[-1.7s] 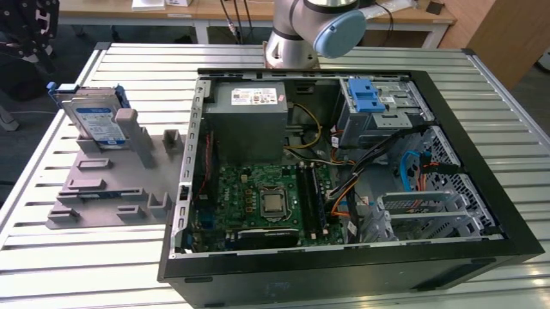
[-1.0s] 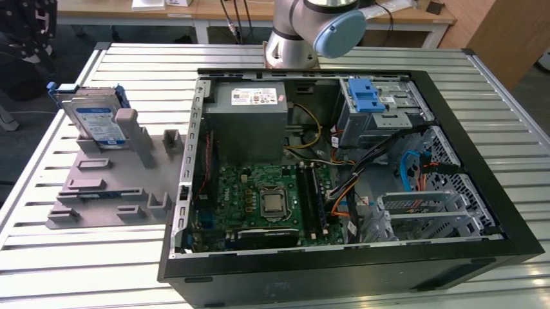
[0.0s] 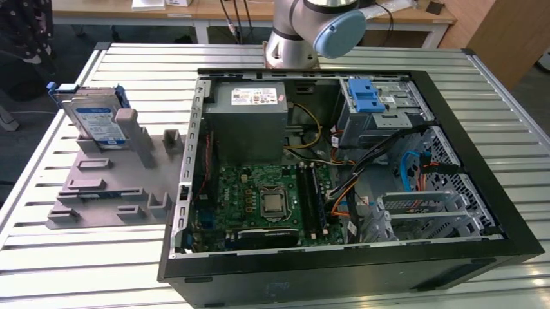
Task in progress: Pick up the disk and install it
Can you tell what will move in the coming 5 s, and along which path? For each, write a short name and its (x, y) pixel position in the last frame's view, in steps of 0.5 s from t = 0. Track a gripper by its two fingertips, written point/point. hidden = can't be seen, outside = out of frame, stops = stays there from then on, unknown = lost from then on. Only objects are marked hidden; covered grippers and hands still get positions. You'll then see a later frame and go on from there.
gripper: (53, 77)/(53, 77) (53, 77)/(53, 78) (55, 76)/(53, 79) (58, 73)/(51, 83) (63, 71)/(50, 89) (67, 73)/(52, 94) (70, 77)/(56, 99) (72, 80)/(57, 101) stops

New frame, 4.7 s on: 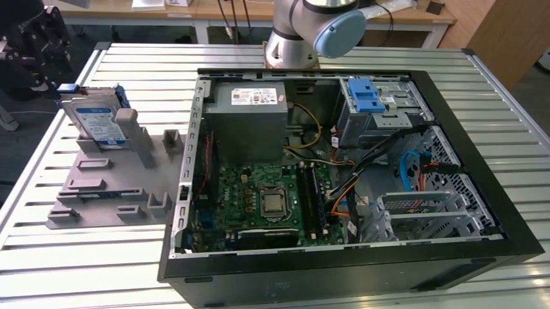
gripper: (73, 81)/(58, 103) (73, 82)/(59, 103) (73, 82)/(59, 104) (74, 83)/(60, 104) (74, 84)/(60, 105) (75, 84)/(60, 106) (75, 85)/(61, 106) (76, 86)/(62, 107) (76, 87)/(62, 108) stops

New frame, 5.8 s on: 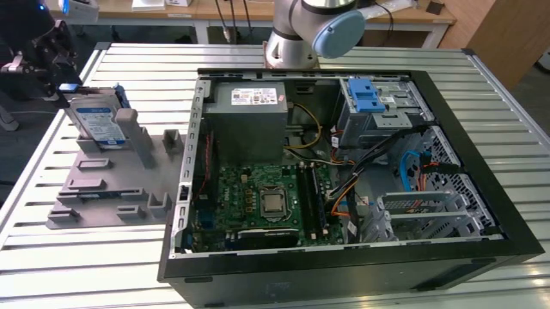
gripper: (79, 90)/(67, 111) (79, 92)/(69, 113) (81, 94)/(71, 115) (82, 96)/(72, 117) (82, 100)/(73, 118) stops

